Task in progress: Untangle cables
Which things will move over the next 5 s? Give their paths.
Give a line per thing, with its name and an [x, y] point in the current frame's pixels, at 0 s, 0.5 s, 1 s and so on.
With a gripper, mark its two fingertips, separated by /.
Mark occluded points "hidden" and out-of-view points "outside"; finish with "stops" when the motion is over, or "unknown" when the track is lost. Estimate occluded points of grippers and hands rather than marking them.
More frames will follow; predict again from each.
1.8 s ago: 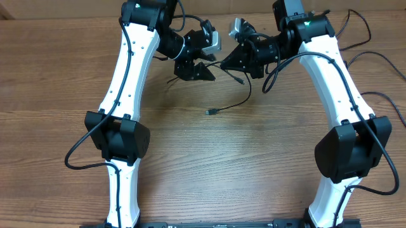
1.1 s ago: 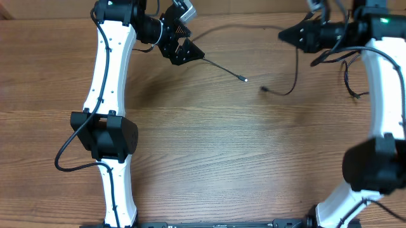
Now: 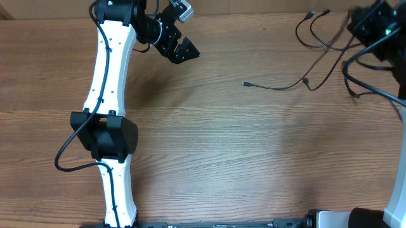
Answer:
thin black USB cable: [316, 66] [325, 89] [336, 104] [341, 120] [344, 131] [352, 139] [355, 143] stops
robot's left gripper: [182, 37]/[199, 54] [182, 37]/[199, 53] [187, 38]/[203, 55] [193, 39]/[209, 57] [193, 39]/[209, 57] [196, 40]/[211, 58] [197, 39]/[212, 58] [187, 36]/[212, 48] [179, 38]/[207, 46] stops
robot's right gripper: [356, 19]/[356, 19] [385, 56]/[385, 56] outside outside outside outside outside [314, 54]/[336, 63] [251, 66]/[276, 63] stops

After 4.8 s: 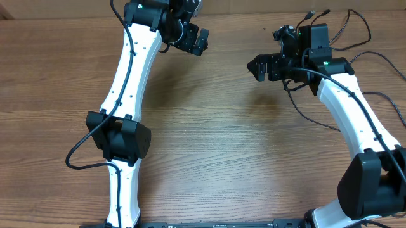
robot's left gripper: [179, 38]/[207, 46] [177, 37]/[205, 46] [171, 8]/[203, 21] [162, 27]/[195, 43] [144, 71]/[179, 88] [119, 107]/[157, 118] [115, 123]/[151, 130] [112, 132]/[147, 135] stops

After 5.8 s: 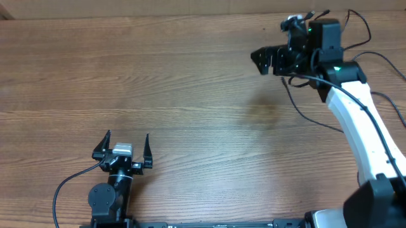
robot's right gripper: [254, 54]/[282, 48] [259, 62]/[288, 52] [266, 86]/[298, 71] [274, 116]/[307, 102] [276, 127]/[309, 116] [285, 131]/[319, 125] [289, 130]/[324, 126] stops

